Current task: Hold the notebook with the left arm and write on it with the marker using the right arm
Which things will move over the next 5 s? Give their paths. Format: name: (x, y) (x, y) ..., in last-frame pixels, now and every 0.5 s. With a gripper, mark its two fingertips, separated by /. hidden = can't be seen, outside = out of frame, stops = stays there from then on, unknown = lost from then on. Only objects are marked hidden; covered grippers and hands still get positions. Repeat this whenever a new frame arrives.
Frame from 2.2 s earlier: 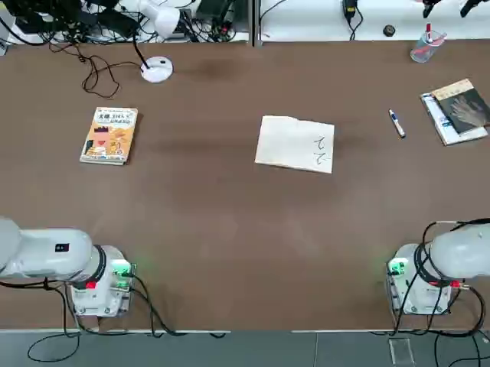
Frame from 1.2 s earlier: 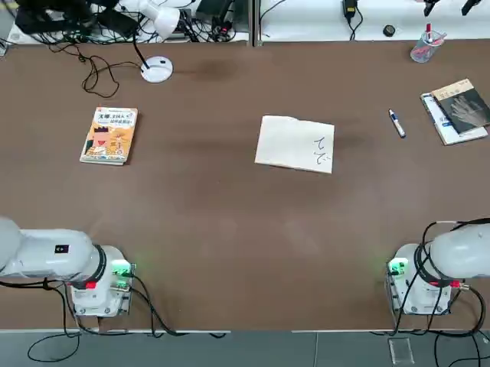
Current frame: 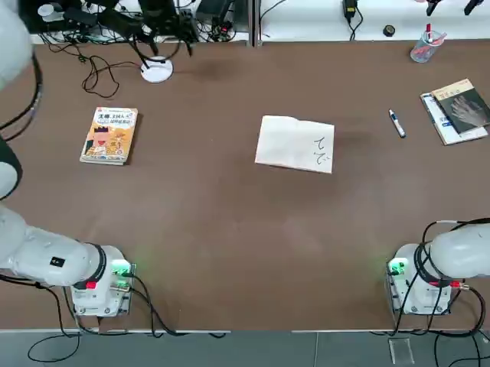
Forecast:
left gripper: (155, 54)/(191, 55) (183, 67)/(216, 66) (206, 82)/(237, 80) (226, 96)/(255, 93) (240, 108)/(268, 105) (250, 120)/(276, 118) (249, 123)/(275, 121) (251, 128)/(276, 126) (256, 134)/(281, 131) (254, 133)/(278, 131) (252, 133)/(276, 131)

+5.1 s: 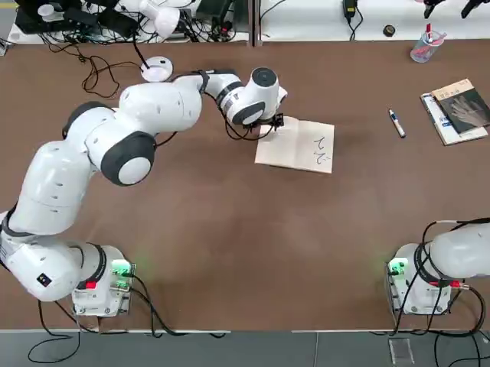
right gripper: (426, 18)/(463, 17) (425, 18)/(463, 17) (425, 18)/(463, 17) (426, 19)/(463, 18) (431, 24)/(466, 20) (424, 39)/(453, 32) (404, 70)/(430, 64) (396, 95)/(417, 89) (397, 109)/(416, 101) (396, 117)/(412, 110) (393, 123)/(407, 116)

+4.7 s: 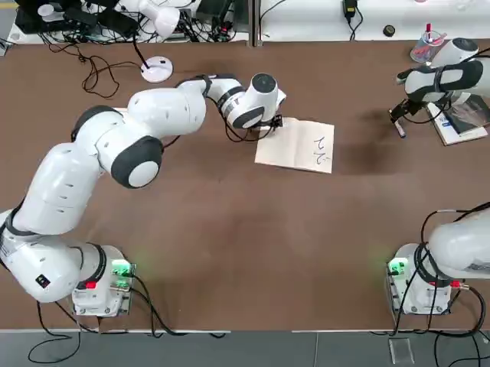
blue and white marker: (397, 123) (397, 123) (397, 123) (397, 123) (397, 123) (397, 123) (399, 122) (400, 122) (392, 124) (372, 128) (359, 129)
right gripper: (393, 121)/(408, 114) (392, 124)/(406, 117) (392, 127)/(404, 120) (391, 130)/(403, 123) (391, 134)/(401, 126) (395, 132)/(403, 126) (401, 130)/(405, 126) (401, 130)/(405, 126) (391, 131)/(395, 128) (370, 134)/(375, 133) (356, 132)/(361, 134)

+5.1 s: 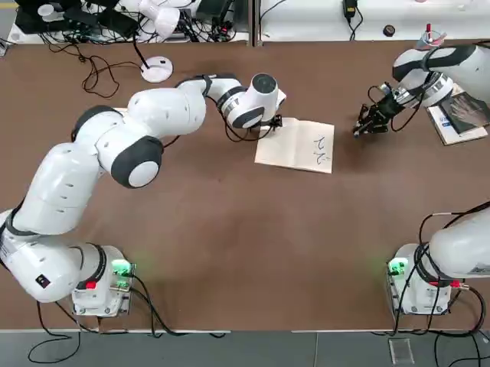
blue and white marker: (358, 128) (347, 123) (341, 119) (335, 115) (329, 114) (325, 121) (321, 130) (318, 139) (316, 146) stops
right gripper: (354, 131)/(359, 134) (344, 124)/(348, 127) (337, 119)/(340, 123) (331, 115)/(333, 119) (326, 113)/(328, 118) (322, 119)/(324, 125) (319, 128)/(321, 133) (316, 137)/(317, 142) (313, 144)/(315, 149) stops

